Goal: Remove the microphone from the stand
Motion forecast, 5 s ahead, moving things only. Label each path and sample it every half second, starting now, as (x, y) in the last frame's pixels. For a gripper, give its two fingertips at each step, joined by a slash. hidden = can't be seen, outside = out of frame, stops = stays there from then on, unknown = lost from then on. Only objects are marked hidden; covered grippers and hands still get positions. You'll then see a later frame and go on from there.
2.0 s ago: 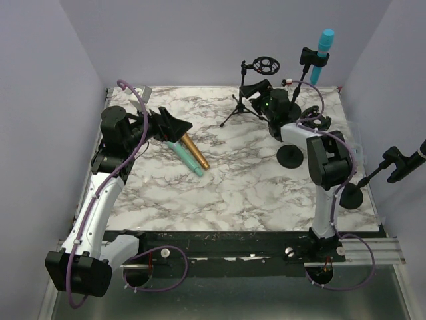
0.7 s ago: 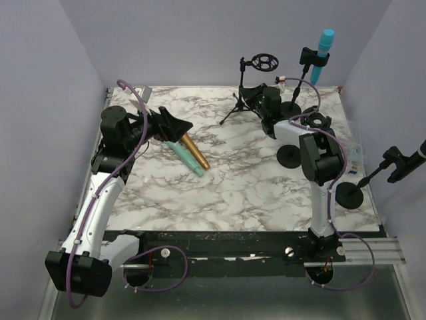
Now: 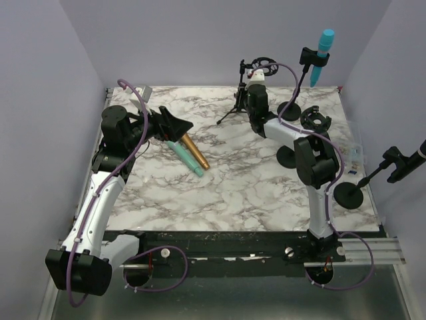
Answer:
black tripod stand with shock mount: (244, 91) (240, 92) (238, 93) (238, 93) (235, 93) (227, 94) (221, 94) (220, 90) stops
black round-base clip stand: (300, 84) (300, 84) (300, 84) (300, 84) (300, 84) (300, 84) (300, 84) (300, 84) (300, 84) (298, 86) (289, 95)
robot's right gripper: (238, 93)/(246, 93) (237, 73)/(258, 75) (237, 82)/(259, 84) (232, 102)/(250, 102) (229, 97)/(239, 97) (209, 94)/(219, 94) (206, 97)/(225, 95) (233, 83)/(256, 82) (291, 38)/(317, 43) (313, 25)/(339, 31) (315, 39)/(327, 41)

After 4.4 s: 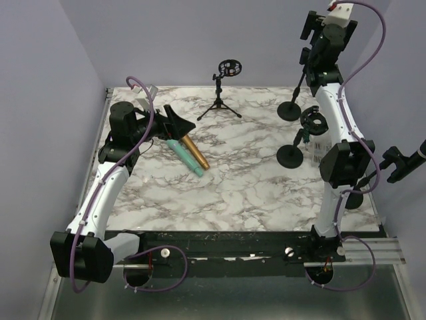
blue microphone: hidden hidden hidden (292, 84) (262, 112) (257, 119) (260, 120) (260, 119) (261, 116) (276, 92) (295, 89)
black round-base clip stand: (300, 84) (290, 94) (281, 103) (270, 115) (243, 149) (238, 156) stops
robot's left gripper: (180, 122)/(195, 124) (180, 123)/(195, 124) (180, 123)/(195, 125) (182, 123)/(196, 124) (204, 133)/(217, 141) (217, 127)/(235, 144) (240, 119)/(258, 135) (249, 123)/(253, 126) (244, 126)/(250, 131) (241, 126)/(248, 132) (235, 129)/(248, 138)
robot's right gripper: (314, 21)/(340, 27) (316, 39)/(328, 41) (307, 44)/(318, 45) (281, 66)/(291, 64) (243, 100)/(252, 96) (247, 106)/(257, 102) (247, 107)/(257, 102) (248, 107)/(258, 102) (251, 101)/(261, 98) (270, 55)/(282, 52) (300, 62)/(315, 61)

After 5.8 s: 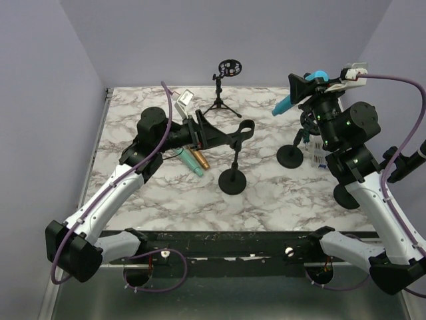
blue microphone: (300, 93) (300, 94) (293, 89) (284, 81) (230, 102) (194, 118) (187, 129) (182, 135) (171, 151) (170, 161) (172, 166)
robot's left gripper: (223, 140)/(232, 138) (231, 146)/(235, 137) (229, 151)/(235, 140) (205, 145)/(217, 147) (171, 112)/(193, 124) (178, 129)/(197, 135) (184, 130)/(196, 134) (183, 135)/(191, 137) (170, 150)/(178, 147) (169, 168)/(174, 162) (170, 169)/(174, 163)
robot's right gripper: (292, 74)/(305, 73) (291, 75)/(305, 74) (281, 77)/(295, 76) (273, 61)/(286, 60) (212, 65)/(217, 62) (178, 104)/(182, 100) (170, 115)/(174, 112) (168, 118)/(179, 111) (225, 87)/(247, 82) (241, 92)/(266, 89) (248, 95)/(273, 92)

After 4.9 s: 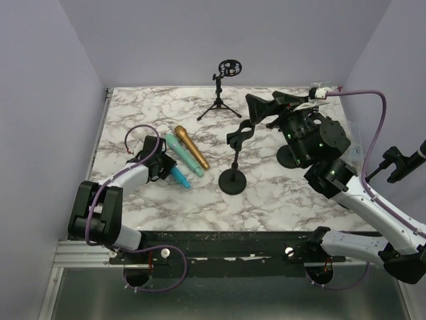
blue microphone: (170, 167) (176, 164) (179, 162) stops
robot's left gripper: (170, 170)/(174, 164) (169, 169)/(176, 157) (166, 165)/(178, 149) (205, 137)/(209, 135) (226, 151)/(228, 144) (231, 150)/(234, 140) (234, 143)/(236, 135) (233, 145)/(235, 140) (232, 157)/(235, 153) (226, 161)/(234, 153) (206, 153)/(217, 150)
robot's right gripper: (248, 94)/(273, 91) (247, 96)/(273, 93) (245, 96)/(271, 93) (243, 97)/(269, 94) (245, 96)/(271, 93) (251, 93)/(277, 91) (251, 93)/(277, 91) (250, 96)/(275, 94) (244, 119)/(269, 116) (242, 135)/(265, 134) (234, 142)/(254, 145)

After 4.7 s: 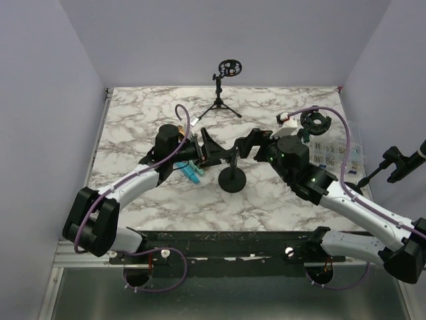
blue microphone: (179, 162) (179, 162) (179, 162) (176, 164) (173, 167) (170, 169) stops
black round-base clip stand: (234, 165) (234, 165) (234, 165) (222, 149) (216, 133) (233, 117) (255, 104) (265, 95) stops
gold microphone: (192, 147) (192, 147) (192, 147) (186, 140) (182, 136) stops
robot's left gripper: (221, 161)/(230, 154) (202, 141)/(214, 140) (196, 128)/(209, 132) (188, 132)/(204, 139) (181, 128)/(199, 136) (179, 128)/(197, 135) (179, 128)/(197, 135) (179, 129)/(197, 135) (180, 129)/(198, 135) (183, 131)/(200, 137) (185, 131)/(200, 139)
robot's right gripper: (238, 139)/(260, 139) (235, 143)/(254, 149) (242, 138)/(250, 144) (239, 136)/(239, 136) (239, 116)/(239, 116) (249, 93)/(249, 93) (270, 81)/(271, 81) (270, 74)/(281, 75) (270, 65)/(294, 68) (320, 95)/(349, 104) (366, 136)/(390, 157)

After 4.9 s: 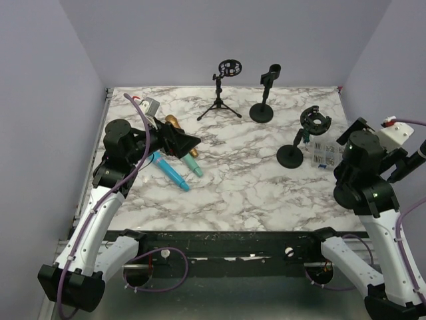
black round-base clip stand: (369, 177) (370, 178) (371, 178) (372, 179) (373, 181) (373, 181) (374, 180) (375, 179) (375, 176) (356, 169) (318, 162)
black microphone: (413, 161) (414, 162) (415, 163) (416, 165) (417, 165) (417, 163) (418, 162) (418, 161) (416, 155) (392, 141) (345, 127)
robot's left gripper: (184, 131)/(200, 138) (192, 135)/(206, 144) (193, 137)/(208, 147) (195, 138)/(209, 148) stops
robot's right gripper: (359, 131)/(384, 151) (384, 140)/(403, 164) (392, 135)/(407, 161) (399, 138)/(415, 163) (414, 131)/outside (423, 135)/outside (423, 133)/outside outside outside (408, 132)/(419, 143) (335, 116)/(347, 119)

